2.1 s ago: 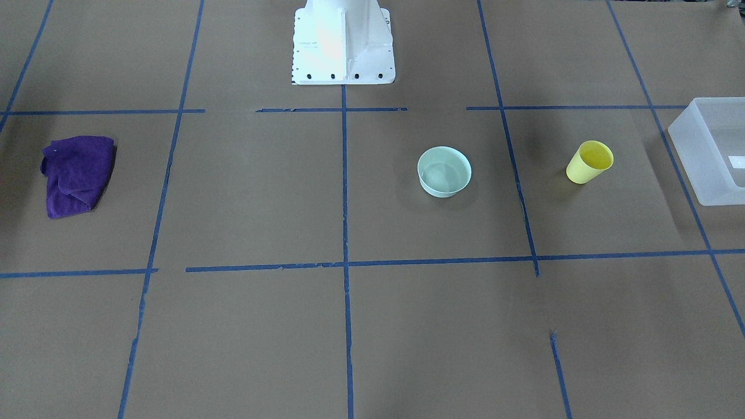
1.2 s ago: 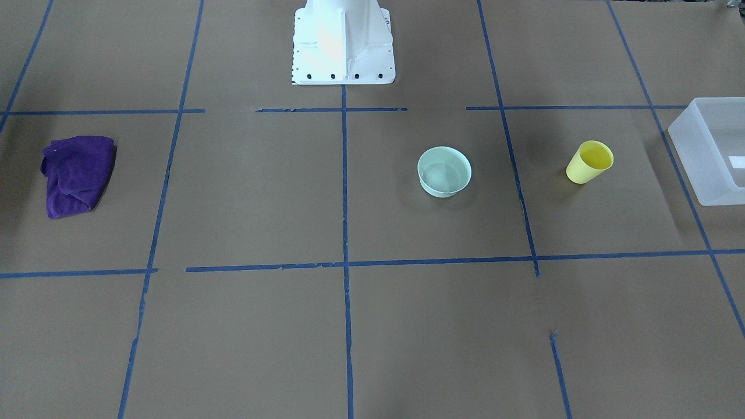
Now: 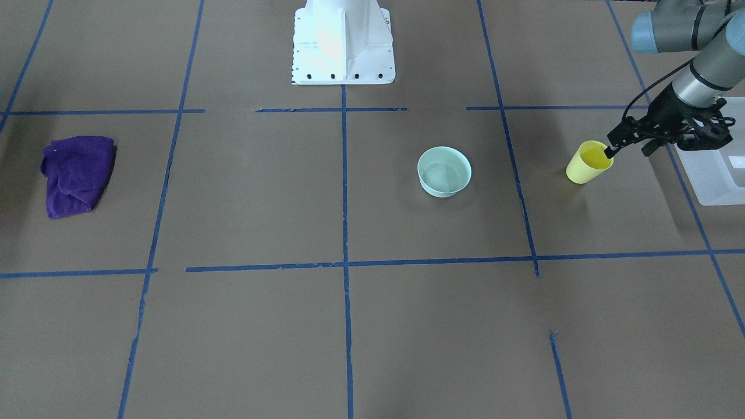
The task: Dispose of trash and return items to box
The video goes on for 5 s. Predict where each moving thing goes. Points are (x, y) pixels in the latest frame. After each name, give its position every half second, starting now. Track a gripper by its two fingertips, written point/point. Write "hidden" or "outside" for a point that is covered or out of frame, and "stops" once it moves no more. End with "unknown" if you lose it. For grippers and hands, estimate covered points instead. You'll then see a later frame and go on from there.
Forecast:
yellow cup: (589, 162) (589, 162) (589, 162) (602, 161) (618, 159) (636, 159) (678, 163) (715, 166) (727, 166) (736, 166) hidden
robot's left gripper: (643, 154)/(608, 155) (626, 158)/(593, 159) (611, 160)/(592, 161) (601, 163)/(600, 163) (607, 160)/(605, 160) (657, 159)/(655, 159) (720, 165)/(719, 165) (739, 166)/(737, 166) outside outside outside
robot's right gripper: outside outside outside outside outside outside (15, 165)/outside (63, 145)/(26, 141) (92, 152)/(55, 146) (94, 157)/(60, 152) (82, 156)/(78, 156)

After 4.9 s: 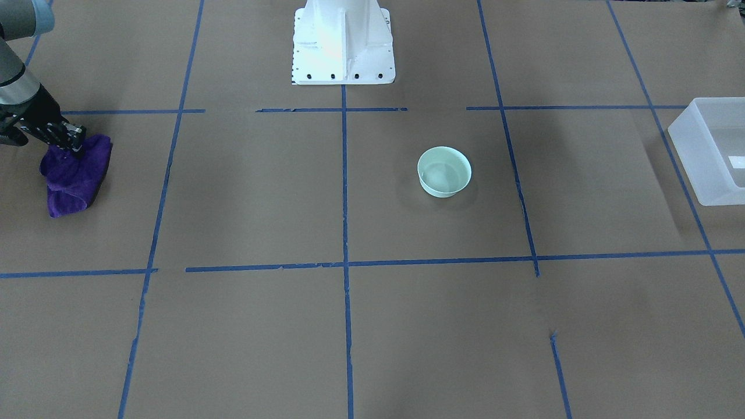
purple cloth: (74, 175) (57, 171) (40, 167) hidden hidden hidden hidden hidden hidden hidden hidden
robot's left gripper: outside outside outside outside outside outside outside outside outside (716, 166)/(672, 163) (613, 166)/(576, 164)
robot's right gripper: (83, 157)/(77, 156) (83, 149)/(80, 148) (38, 138)/(35, 138) outside outside outside outside outside outside outside outside

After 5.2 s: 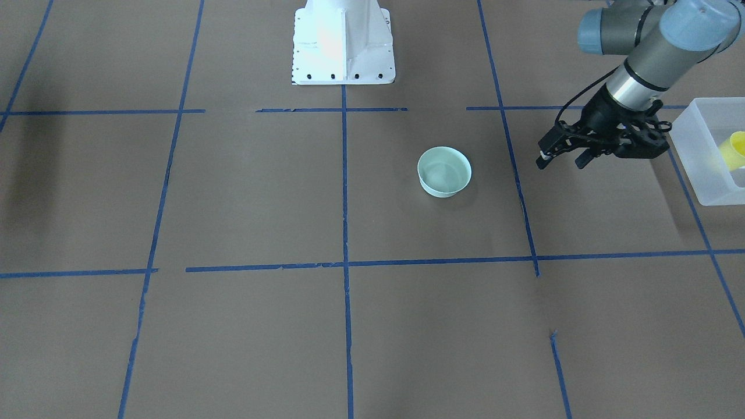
pale green bowl: (443, 171) (443, 171) (443, 171) (444, 171) (445, 171) (449, 172) (494, 178) (539, 184) (610, 189) (702, 191) hidden
robot's left gripper: (576, 166)/(540, 166) (526, 161)/(491, 163) (491, 162)/(457, 165) (485, 165)/(453, 169) (477, 170)/(456, 173) (465, 171)/(464, 171) (479, 165)/(478, 165) (532, 180)/(531, 180) (630, 191)/(629, 191) outside outside

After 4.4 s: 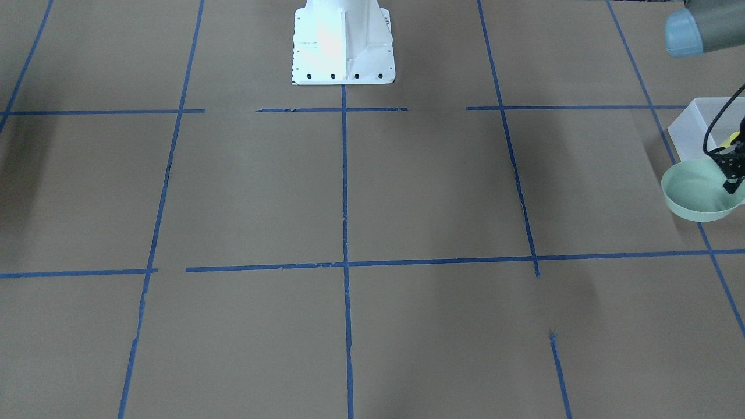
robot's left gripper: (728, 190)/(726, 191) outside outside outside outside outside outside outside outside outside outside

